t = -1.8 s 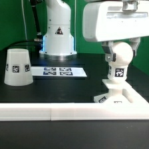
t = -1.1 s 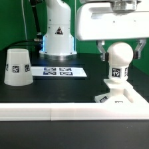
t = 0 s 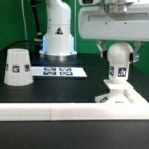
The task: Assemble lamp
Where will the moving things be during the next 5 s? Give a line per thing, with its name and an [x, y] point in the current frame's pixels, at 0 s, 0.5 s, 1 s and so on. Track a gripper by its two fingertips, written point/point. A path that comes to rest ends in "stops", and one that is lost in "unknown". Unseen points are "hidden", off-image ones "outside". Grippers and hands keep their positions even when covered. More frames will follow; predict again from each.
gripper: [108, 59]/[131, 61] [110, 59]/[129, 62] [110, 58]/[137, 60] [109, 60]/[140, 58] [109, 61]/[136, 58] [115, 62]/[129, 58] [122, 64]/[126, 58] [122, 63]/[123, 58] [116, 63]/[123, 58] [110, 62]/[128, 59] [108, 62]/[131, 60]

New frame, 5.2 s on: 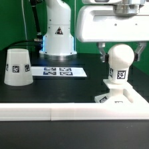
gripper: [108, 61]/[132, 61] [107, 61]/[133, 62] [109, 60]/[133, 63] [115, 59]/[131, 64] [116, 59]/[131, 65] [111, 59]/[139, 62] [107, 60]/[139, 59] [108, 61]/[135, 58] [114, 62]/[129, 57] [117, 65]/[122, 58] [117, 66]/[118, 59]

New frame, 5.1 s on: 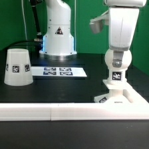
gripper: [117, 65]/[118, 59] [109, 65]/[121, 60] [106, 64]/[126, 61] [105, 62]/[130, 62] [108, 61]/[133, 64] [110, 60]/[133, 64] [117, 59]/[130, 65] [117, 58]/[135, 65] [113, 59]/[141, 63] [108, 61]/[139, 61] [109, 63]/[133, 59]

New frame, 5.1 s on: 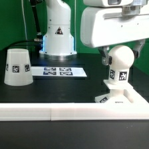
white lamp bulb: [120, 65] [120, 65] [120, 65] [119, 64] [116, 64] stops
white lamp base: [117, 97] [117, 97] [116, 97] [114, 96] [112, 95] stops
gripper: [109, 63]/[133, 58] [114, 64]/[131, 57] [116, 63]/[129, 58] [110, 63]/[131, 59] [106, 60]/[131, 58] [103, 60]/[133, 58] [97, 46]/[126, 45] [80, 38]/[106, 37] [68, 42]/[93, 41] [44, 42]/[69, 42] [44, 45]/[67, 44]

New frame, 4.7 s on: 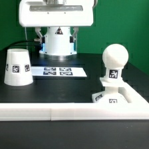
white lampshade: [18, 68] [18, 68] [18, 68] [18, 68] [18, 68] [21, 66] [29, 62] [51, 54] [65, 45] [74, 37] [89, 31]
gripper: [45, 43]/[69, 42] [36, 46]/[59, 45] [21, 46]/[44, 46] [20, 51]/[43, 51] [21, 56]/[41, 56] [28, 56]/[34, 56] [30, 56]/[32, 56] [54, 47]/[56, 47] [80, 32]/[82, 32] [79, 31]/[81, 31] [100, 8]/[102, 8]

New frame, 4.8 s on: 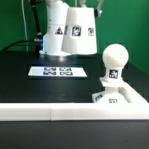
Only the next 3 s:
white lamp base: [112, 95] [112, 95] [112, 95] [112, 95] [112, 94] [99, 94] [95, 94]
white lampshade: [80, 31] [102, 31] [120, 34] [118, 48] [116, 58] [102, 60] [97, 63]
gripper: [92, 18]/[94, 18] outside [134, 17]/[136, 17] [132, 34]/[134, 34] [131, 44]/[133, 44] [122, 45]/[135, 44] [109, 38]/[139, 37]

